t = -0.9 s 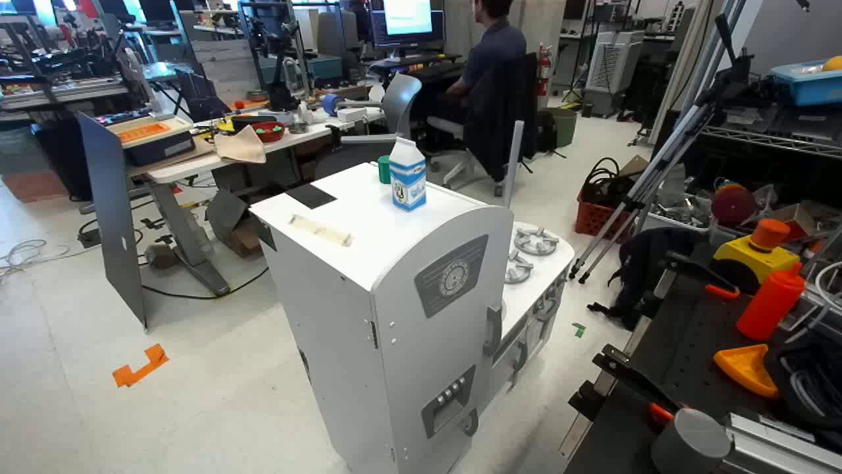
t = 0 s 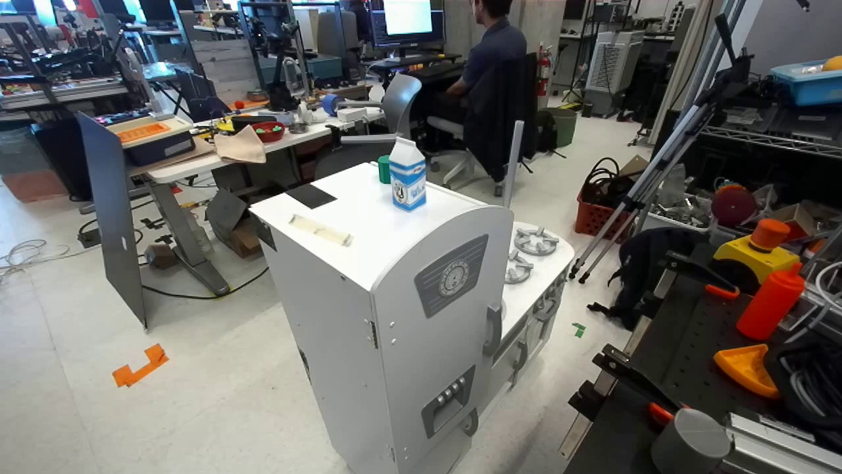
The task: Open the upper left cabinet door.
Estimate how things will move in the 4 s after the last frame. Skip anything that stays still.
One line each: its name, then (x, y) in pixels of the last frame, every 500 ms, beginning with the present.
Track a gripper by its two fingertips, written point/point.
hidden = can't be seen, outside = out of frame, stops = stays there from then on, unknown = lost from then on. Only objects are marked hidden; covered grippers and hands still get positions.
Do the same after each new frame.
grey toy fridge door with clock decal: (445, 334) (445, 334) (445, 334) (445, 334) (445, 334) (445, 334) (445, 334) (449, 340) (472, 367)
gripper: outside (667, 76)/(629, 79) (613, 133)/(568, 140) (585, 166)/(537, 174) (564, 177)/(516, 188) (543, 185)/(495, 197) (521, 198)/(473, 212) (520, 217)/(470, 236) (580, 250)/(534, 279)

